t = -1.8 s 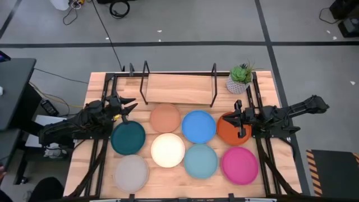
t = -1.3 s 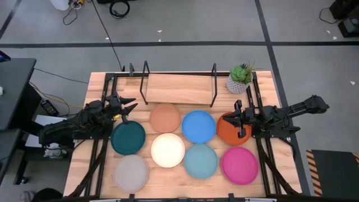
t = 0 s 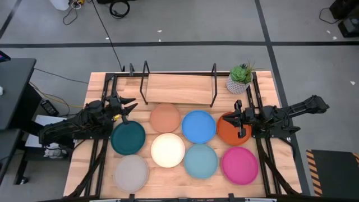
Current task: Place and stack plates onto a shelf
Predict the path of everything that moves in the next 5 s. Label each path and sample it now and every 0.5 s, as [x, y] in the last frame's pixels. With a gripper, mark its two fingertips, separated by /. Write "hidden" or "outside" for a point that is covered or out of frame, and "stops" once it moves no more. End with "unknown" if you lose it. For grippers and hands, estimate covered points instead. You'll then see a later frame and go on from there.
bright blue plate: [199, 127] [199, 127] [199, 127] [199, 127] [199, 127] [199, 127] [199, 126] [199, 126] [196, 115] [191, 98] [195, 86]
robot's left gripper: [136, 99]/[138, 104] [136, 99]/[138, 103] [134, 97]/[135, 101] [133, 113]/[131, 119] [139, 105]/[139, 111] [145, 108]/[145, 113] stops
robot's right gripper: [222, 118]/[222, 117] [222, 118]/[222, 116] [224, 115]/[224, 114] [212, 120]/[212, 120] [207, 135]/[207, 131] [210, 142]/[208, 136] [210, 140]/[209, 135] [208, 139]/[208, 139] [199, 138]/[199, 137] [195, 112]/[195, 111] [198, 102]/[197, 102]

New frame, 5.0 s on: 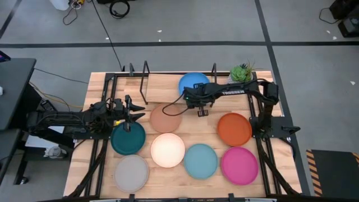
orange plate: [234, 129] [234, 129] [234, 129] [234, 129] [234, 129] [231, 128] [212, 123] [193, 118] [193, 108] [194, 97] [194, 87]
robot's right gripper: [198, 102]/[197, 102] [197, 105]/[197, 102] [198, 106]/[197, 101] [203, 130]/[204, 126] [217, 137]/[219, 131] [221, 141]/[223, 135] [216, 143]/[216, 142] [199, 134]/[199, 133] [196, 109]/[196, 108] [196, 98]/[196, 97] [195, 105]/[195, 102]

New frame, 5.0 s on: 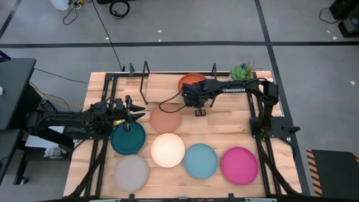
salmon pink plate: [165, 118] [165, 118] [165, 118] [164, 118] [164, 120] [169, 119] [174, 119] [171, 115] [161, 102] [161, 90] [162, 90]
robot's right gripper: [195, 105]/[195, 102] [193, 102]/[193, 100] [182, 127]/[181, 124] [178, 127]/[176, 124] [178, 129]/[176, 127] [178, 127]/[176, 124] [184, 128]/[183, 128] [180, 132]/[180, 132] [166, 113]/[166, 113] [166, 101]/[166, 101] [167, 98]/[167, 97]

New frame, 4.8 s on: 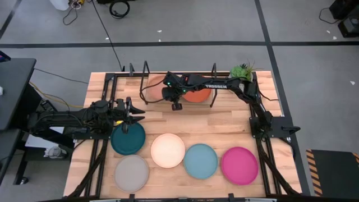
robot's right gripper: [167, 100]/[166, 98] [167, 108]/[166, 106] [164, 116]/[163, 114] [165, 109]/[164, 106] [166, 104]/[166, 101] [166, 104]/[165, 101] [166, 101]/[165, 98] [167, 111]/[167, 108] [172, 152]/[171, 149] [179, 167]/[176, 162] [181, 163]/[179, 159]

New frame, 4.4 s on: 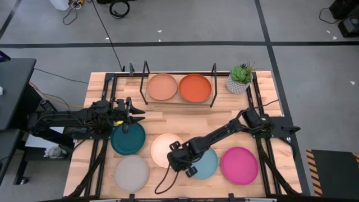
cream plate: [168, 150] [169, 145] [170, 139] [169, 126] [164, 102] [159, 87] [161, 85] stops
robot's right gripper: [179, 167]/[176, 162] [181, 165]/[179, 161] [179, 157]/[178, 156] [177, 144]/[177, 144] [172, 115]/[172, 115] [163, 99]/[163, 99] [166, 99]/[165, 98] [167, 99]/[166, 97] [169, 95]/[168, 93] [168, 95]/[167, 92] [175, 122]/[174, 119]

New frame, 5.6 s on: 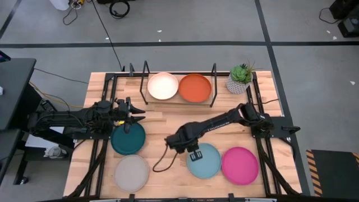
pale grey-blue plate: [204, 160] [204, 160] [198, 147] [197, 144] [196, 144] [196, 144] [191, 137] [191, 137] [191, 137] [187, 136] [177, 124]
robot's right gripper: [191, 148]/[190, 146] [198, 157]/[197, 154] [195, 135]/[195, 132] [195, 145]/[194, 142] [206, 163]/[204, 160] [211, 163]/[210, 160] [213, 146]/[212, 143] [208, 148]/[206, 145] [200, 152]/[198, 149] [196, 151]/[196, 151] [187, 137]/[187, 137]

